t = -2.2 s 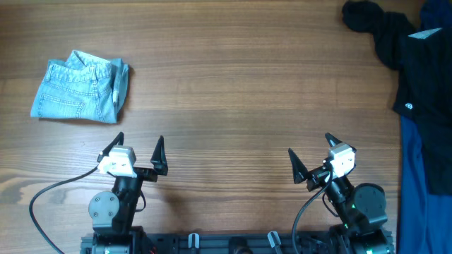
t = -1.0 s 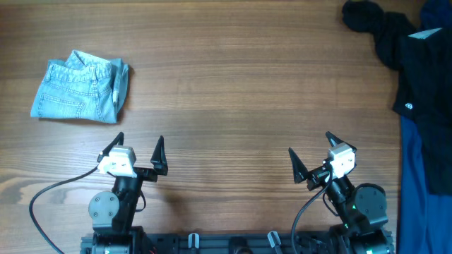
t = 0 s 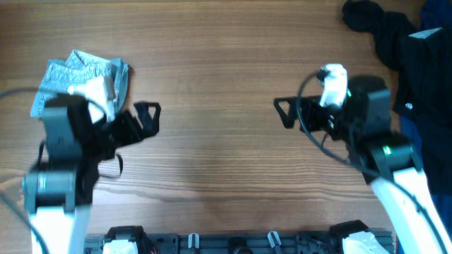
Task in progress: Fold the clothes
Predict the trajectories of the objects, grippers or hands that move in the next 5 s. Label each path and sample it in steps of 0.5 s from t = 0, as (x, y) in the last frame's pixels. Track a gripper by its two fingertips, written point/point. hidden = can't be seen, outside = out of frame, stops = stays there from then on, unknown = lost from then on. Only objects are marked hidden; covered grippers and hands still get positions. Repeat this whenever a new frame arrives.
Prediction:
black shorts: (429, 103) (429, 103) (429, 103) (429, 103) (429, 103) (429, 103) (429, 103) (423, 99) (354, 96) (262, 108) (257, 117)
robot's left gripper: (123, 117)/(158, 107) (135, 115)/(167, 104) (135, 114)/(167, 103) (139, 114)/(170, 103) (139, 114)/(171, 102) (139, 116)/(171, 105) (140, 116)/(171, 105) (142, 116)/(173, 105) (121, 100)/(153, 88) (98, 107)/(135, 92) (104, 108)/(139, 92)
robot's right gripper: (275, 101)/(307, 98) (373, 37)/(405, 56) (403, 32)/(427, 51) (413, 57)/(413, 57) (380, 8)/(380, 8) (372, 40)/(399, 52) (384, 52)/(411, 65) (401, 61)/(401, 61) (274, 43)/(275, 43) (185, 129)/(207, 114) (275, 95)/(304, 90)

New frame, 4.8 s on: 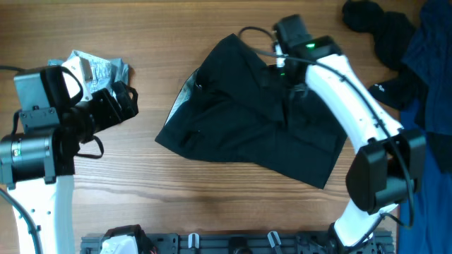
black shorts: (257, 117) (258, 116) (261, 110) (263, 102) stops
robot's left gripper: (98, 108)/(135, 93) (105, 109)/(140, 93) (108, 111)/(142, 95) (109, 109)/(143, 94) (109, 108)/(143, 93) (109, 109)/(143, 94) (164, 109)/(188, 110) (155, 152)/(173, 144) (167, 136)/(168, 136) stops
robot's right gripper: (263, 88)/(294, 84) (279, 105)/(281, 105) (276, 20)/(308, 2) (277, 83)/(299, 81) (311, 39)/(312, 39) (338, 44)/(372, 50) (340, 60)/(375, 67) (326, 103)/(355, 121) (304, 170)/(326, 195) (306, 180)/(321, 198) (311, 190)/(311, 190)

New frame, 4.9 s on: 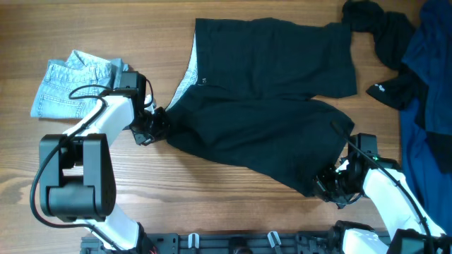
black shorts: (266, 98) (254, 102) (252, 104) (252, 104) (252, 104) (252, 104) (252, 104) (252, 104) (252, 104) (252, 103) (255, 98)
robot's left gripper: (167, 136)/(168, 136) (150, 134)/(150, 134) (146, 130)/(146, 130) (146, 130)/(146, 129) (145, 130)/(146, 129) (145, 131)/(147, 130) (146, 131)/(148, 130) (147, 131)/(149, 130) (145, 132)/(151, 128) stops
robot's right gripper: (311, 190)/(311, 190) (334, 167)/(334, 167) (291, 186)/(308, 199) (284, 195)/(289, 201) (280, 197)/(292, 210) (272, 195)/(283, 208) (288, 200)/(292, 204) (303, 181)/(304, 182) (274, 185)/(294, 198) (284, 201)/(286, 202) (307, 177)/(308, 177)

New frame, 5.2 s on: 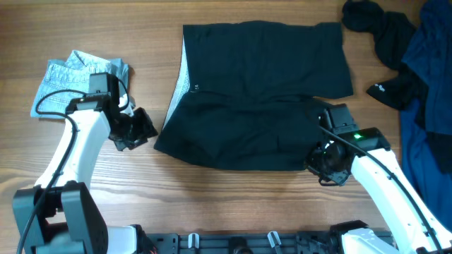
black shorts: (256, 97) (259, 93) (252, 94) (247, 92) (249, 86) (250, 84) (251, 83) (251, 83) (251, 83) (248, 84) (241, 88)
robot's left gripper: (148, 139)/(157, 133) (164, 157)/(176, 151) (163, 166)/(163, 166) (145, 111)/(145, 111) (161, 76)/(162, 76) (174, 75)/(175, 75) (145, 84)/(167, 71) (163, 107)/(166, 106) (161, 105)/(161, 105) (168, 123)/(172, 121) (156, 120)/(156, 120)
robot's right gripper: (315, 170)/(315, 170) (315, 156)/(316, 156) (321, 150)/(321, 150) (315, 82)/(315, 83) (315, 48)/(315, 49) (324, 56)/(324, 57) (312, 46)/(338, 61) (322, 87)/(346, 105) (321, 90)/(346, 108) (319, 99)/(342, 118) (322, 107)/(324, 109)

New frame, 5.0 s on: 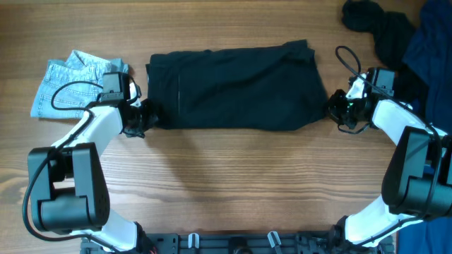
black shorts: (240, 88) (263, 102) (263, 102) (263, 102) (263, 102) (263, 101) (263, 102) (263, 102) (261, 103) (257, 103) (252, 103)
robot's left gripper: (156, 120)/(156, 120) (144, 124)/(165, 112) (157, 117)/(170, 109) (159, 115)/(169, 109) (188, 68)/(188, 68) (190, 92)/(190, 92) (163, 86)/(175, 83) (185, 99)/(207, 97) (182, 98)/(205, 96) (181, 102)/(204, 100) (177, 98)/(202, 97)
robot's right gripper: (321, 108)/(323, 109) (347, 115)/(364, 131) (329, 78)/(331, 80) (351, 79)/(353, 82) (302, 95)/(306, 97) (306, 128)/(309, 131) (317, 124)/(330, 131) (342, 109)/(361, 130) (320, 119)/(329, 123) (344, 107)/(345, 107) (293, 114)/(294, 114)

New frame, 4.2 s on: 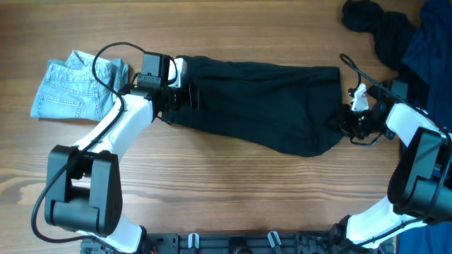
black shorts: (260, 103) (255, 103) (250, 103) (246, 102) stops
robot's right gripper: (323, 122)/(326, 123) (326, 106)/(327, 107) (281, 112)/(283, 112) (265, 113)/(268, 112) (276, 111)/(293, 112) (265, 115)/(276, 115) (298, 94)/(312, 96) (309, 108)/(327, 115) (309, 93)/(309, 93) (269, 69)/(284, 74) (289, 90)/(290, 90)

